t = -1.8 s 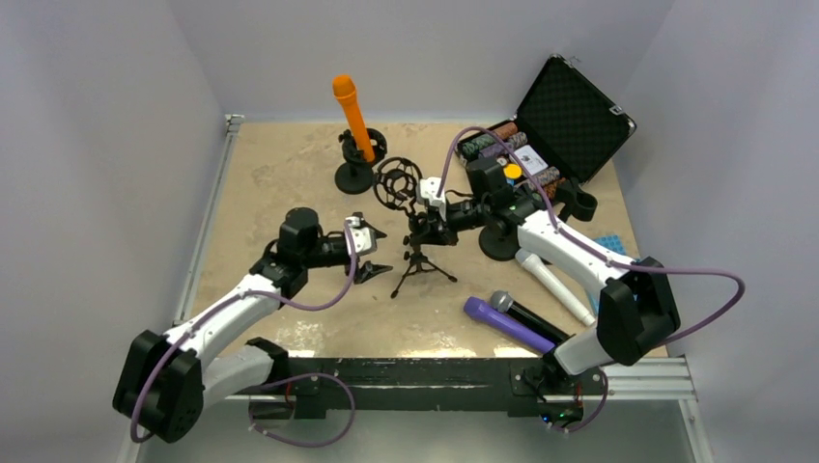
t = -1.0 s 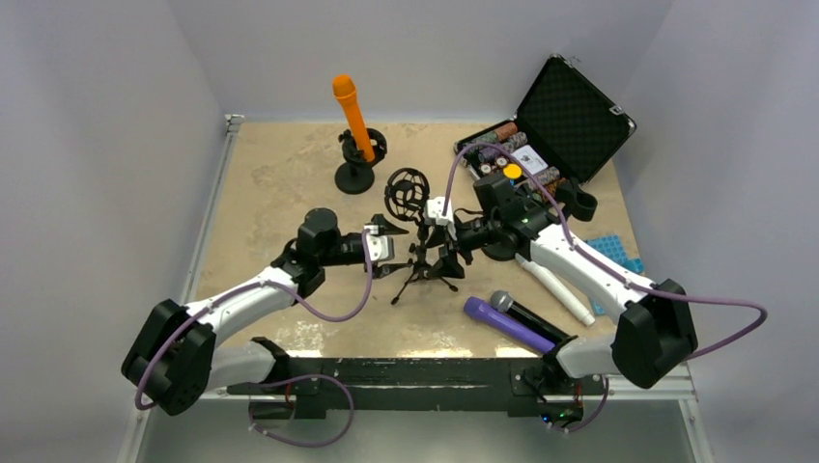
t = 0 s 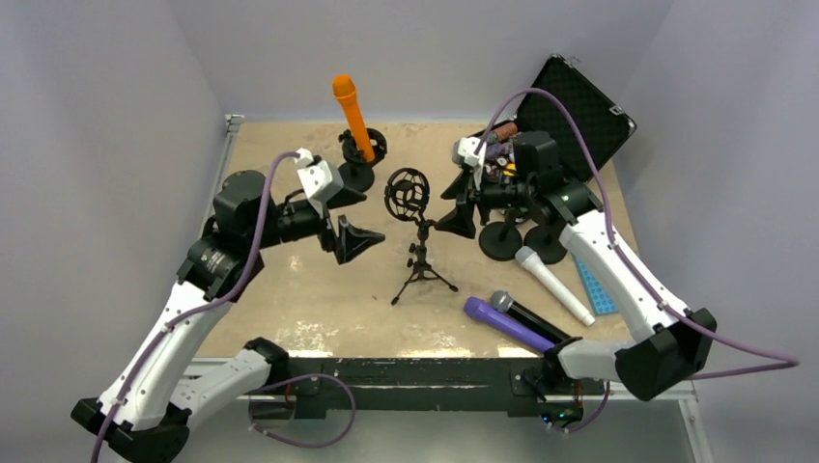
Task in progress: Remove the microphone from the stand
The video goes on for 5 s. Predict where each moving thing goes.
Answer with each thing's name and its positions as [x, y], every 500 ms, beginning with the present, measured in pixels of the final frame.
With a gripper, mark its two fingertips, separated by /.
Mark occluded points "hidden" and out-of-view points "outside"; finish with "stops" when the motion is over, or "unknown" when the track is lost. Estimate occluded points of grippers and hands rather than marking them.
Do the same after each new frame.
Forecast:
black tripod stand with shock mount: [416, 233] [416, 233] [416, 237] [416, 240] [430, 235] [447, 228] [464, 221] [470, 219] [470, 198] stops
robot's left gripper: [367, 198]/[385, 235] [392, 173]/[402, 184] [402, 185]/[403, 186] [401, 196]/[402, 197] [399, 194]/[404, 199] [389, 169]/[406, 188] [390, 172]/[406, 190] [389, 173]/[405, 192] [388, 172]/[404, 190] [380, 173]/[399, 192] [313, 90]/[346, 109]
robot's right gripper: [435, 226]/[441, 198] [420, 231]/[421, 213] [418, 233]/[418, 228] [419, 241]/[419, 236] [420, 240]/[420, 236] [446, 229]/[448, 224] [470, 220]/[472, 216] [477, 215]/[480, 211] [474, 198]/[477, 193] [474, 206]/[487, 188] [487, 177]/[511, 151]

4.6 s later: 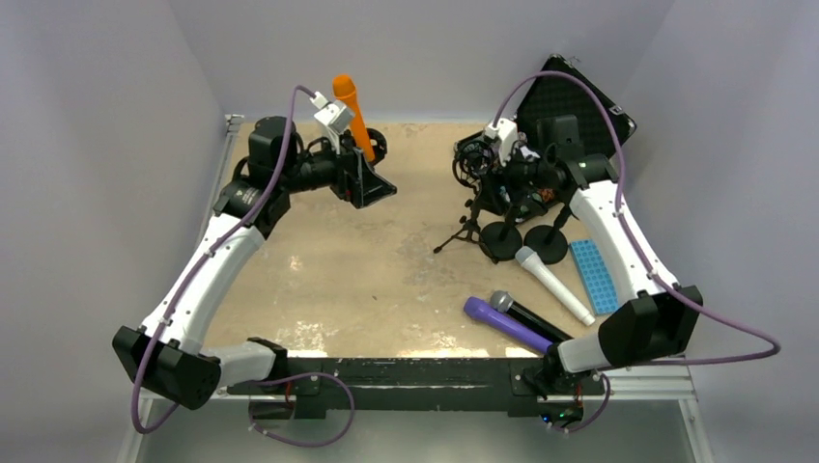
orange microphone: [353, 118] [353, 118] [353, 118] [353, 118] [353, 118] [352, 118] [352, 119] [352, 121] [346, 133] [343, 154] [342, 163]
black round-base stand with shock mount: [360, 161] [360, 161] [360, 161] [360, 161] [360, 161] [360, 161] [359, 163] [358, 165] [357, 176] [359, 193] [360, 201]
robot's left gripper: [374, 169]/[395, 187] [299, 77]/[336, 94] [306, 103]/[337, 112] [307, 137]/[326, 128] [329, 150]/[338, 129] [343, 162]/[350, 139] [351, 153]/[356, 133] [352, 146]/[354, 138] [348, 160]/[350, 151] [349, 177]/[350, 169] [351, 187]/[353, 180]
robot's right gripper: [475, 204]/[490, 183] [492, 169]/[518, 142] [460, 108]/[486, 76] [415, 127]/[435, 96] [423, 138]/[445, 109] [427, 144]/[449, 114] [427, 151]/[449, 120] [418, 150]/[439, 119] [400, 162]/[417, 128] [360, 184]/[371, 149] [338, 177]/[349, 148]

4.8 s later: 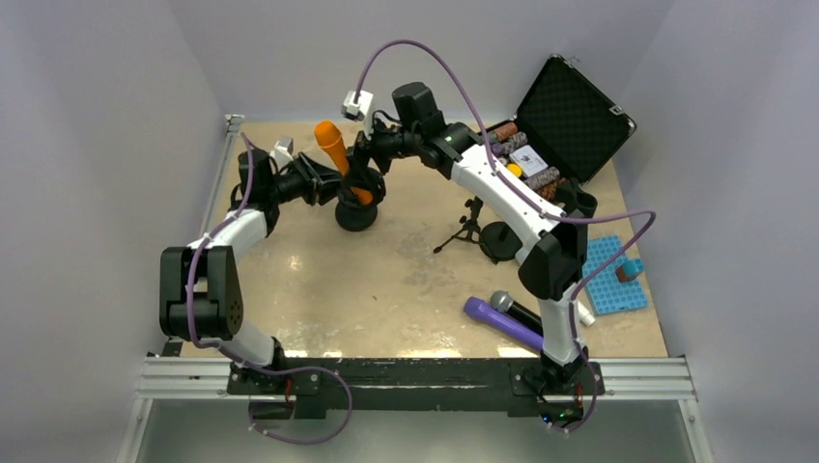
orange microphone: [342, 161] [344, 166] [349, 129] [424, 202] [516, 288] [536, 306] stops
black round-base stand with shock mount: [360, 200] [361, 205] [358, 206] [356, 205] [356, 204] [356, 203] [356, 203] [356, 203] [383, 200] [414, 212] [425, 224]
robot's left gripper: [349, 184]/[351, 176] [352, 190]/[353, 182] [348, 190]/[350, 182] [347, 192]/[348, 184] [346, 189]/[347, 181] [345, 188]/[347, 181] [345, 188]/[347, 181] [346, 188]/[347, 180] [370, 183]/[372, 177] [408, 200]/[410, 193] [406, 208]/[417, 185]
robot's right gripper: [342, 182]/[353, 151] [333, 173]/[337, 162] [331, 140]/[335, 125] [416, 210]/[417, 192] [502, 304]/[500, 289] [526, 293]/[530, 280] [523, 294]/[527, 282] [522, 297]/[530, 268] [525, 290]/[535, 258] [510, 256]/[532, 220] [499, 223]/[533, 195]

